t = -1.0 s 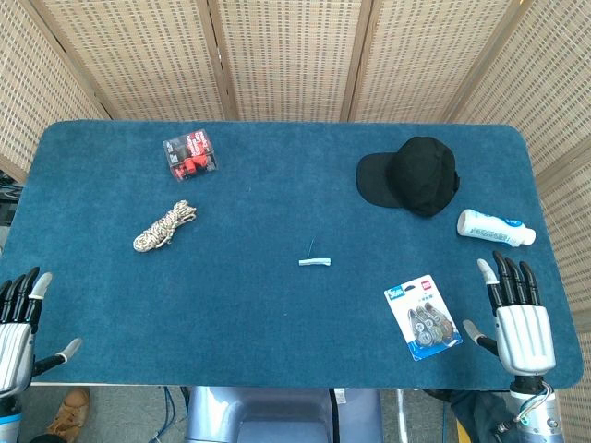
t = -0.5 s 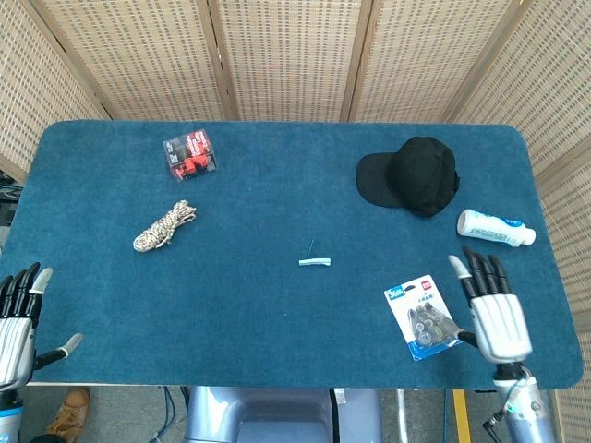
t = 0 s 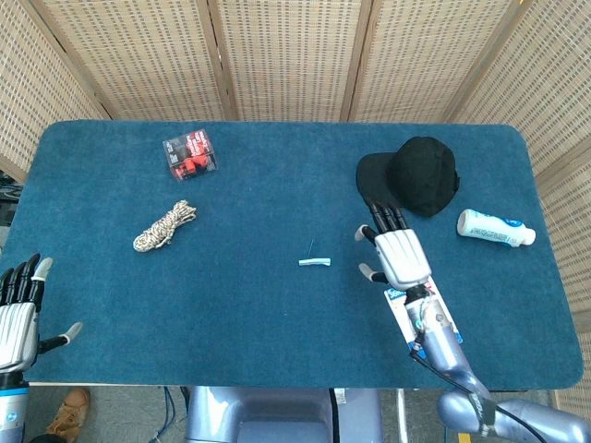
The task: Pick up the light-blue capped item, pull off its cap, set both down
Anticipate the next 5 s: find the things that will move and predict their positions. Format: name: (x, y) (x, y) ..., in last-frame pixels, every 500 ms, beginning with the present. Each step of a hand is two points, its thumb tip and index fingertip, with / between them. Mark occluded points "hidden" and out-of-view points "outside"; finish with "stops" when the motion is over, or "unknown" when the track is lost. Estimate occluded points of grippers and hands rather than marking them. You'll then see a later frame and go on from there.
light-blue stick body: (315, 262) (315, 262) (315, 262) (315, 262) (314, 263) (312, 264) (307, 263) (299, 260) (295, 258) (301, 254) (302, 258)
light-blue cap: (310, 249) (310, 249) (310, 249) (310, 249) (311, 251) (308, 251) (302, 250) (293, 248) (290, 246) (296, 242) (296, 246)
left robot hand: (80, 324)/(50, 259) (76, 316)/(44, 252) (77, 315)/(46, 251) (78, 316)/(48, 251) (78, 316)/(49, 252) (79, 316)/(50, 252) (102, 284)/(87, 219) (173, 240)/(188, 193) (235, 242)/(258, 207) (255, 253)/(275, 221) (268, 252)/(287, 222)
right robot hand: (361, 266)/(357, 237) (321, 262)/(316, 241) (326, 265)/(321, 248) (326, 266)/(322, 253) (325, 266)/(323, 257) (323, 264)/(321, 257) (319, 262)/(316, 255) (312, 259)/(308, 251) (308, 257)/(304, 248) (315, 253)/(310, 246) (316, 256)/(311, 248)

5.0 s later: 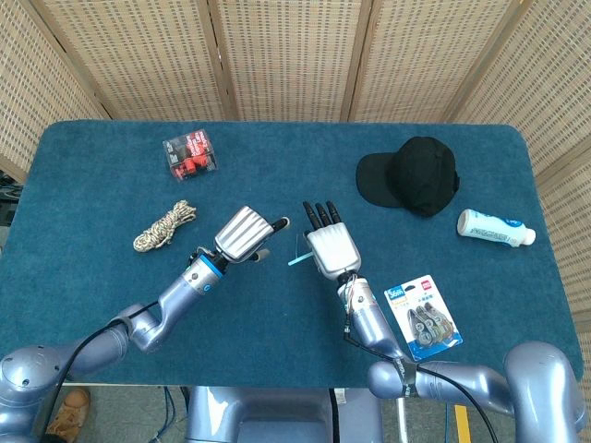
light-blue stick body: (302, 258) (303, 257) (307, 256) (307, 256) (309, 255) (310, 255) (312, 253) (321, 244) (343, 238) (350, 246) (346, 255)
light-blue cap: (296, 246) (298, 244) (300, 243) (302, 243) (303, 243) (303, 243) (300, 241) (292, 238) (240, 230) (202, 234) (211, 240)
left robot hand: (268, 252)/(287, 222) (281, 251)/(301, 223) (288, 252)/(307, 224) (291, 247)/(308, 222) (295, 245)/(310, 223) (298, 241)/(310, 224) (296, 237)/(305, 225) (282, 234)/(291, 222) (228, 227)/(237, 214) (171, 233)/(178, 199) (151, 243)/(155, 178)
right robot hand: (316, 256)/(311, 248) (317, 256)/(312, 248) (321, 255)/(316, 247) (322, 255)/(317, 247) (322, 255)/(318, 247) (323, 254)/(319, 246) (326, 252)/(321, 245) (335, 245)/(331, 236) (356, 237)/(352, 224) (373, 240)/(369, 206) (385, 244)/(379, 184)

